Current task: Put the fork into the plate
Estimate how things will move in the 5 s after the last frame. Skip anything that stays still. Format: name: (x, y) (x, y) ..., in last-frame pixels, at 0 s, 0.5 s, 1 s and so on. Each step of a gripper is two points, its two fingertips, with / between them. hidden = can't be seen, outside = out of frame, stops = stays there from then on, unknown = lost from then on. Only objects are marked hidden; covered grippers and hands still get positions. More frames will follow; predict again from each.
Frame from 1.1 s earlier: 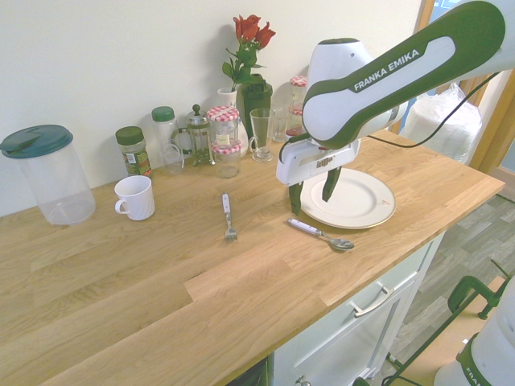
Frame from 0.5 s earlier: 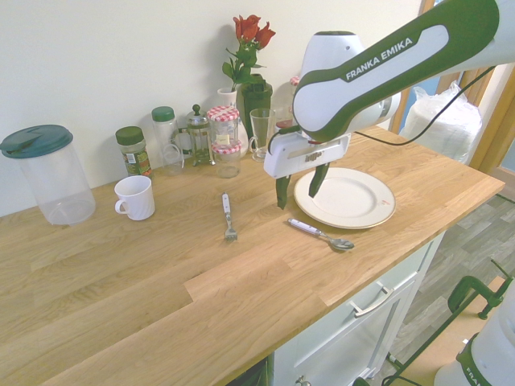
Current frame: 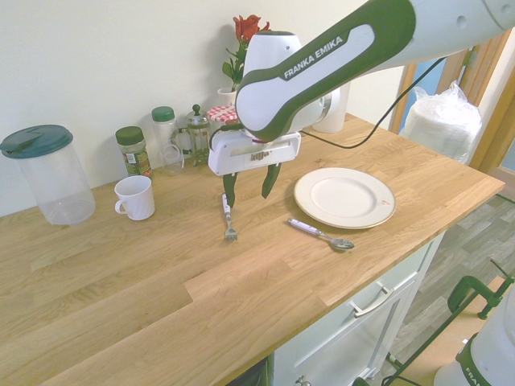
white-handled fork: (228, 216) (228, 216) (228, 216) (228, 216) (228, 216) (227, 216) (226, 215) (245, 207) (294, 201) (336, 204) (348, 206)
robot gripper: (231, 207)/(265, 198) (214, 206)/(248, 199) (212, 211)/(246, 204) (213, 213)/(243, 207) (216, 211)/(237, 207) (218, 210)/(231, 207) (219, 207)/(226, 205) (237, 196)/(245, 194) (284, 187)/(292, 187) (327, 193)/(336, 193) (340, 196)/(348, 196)

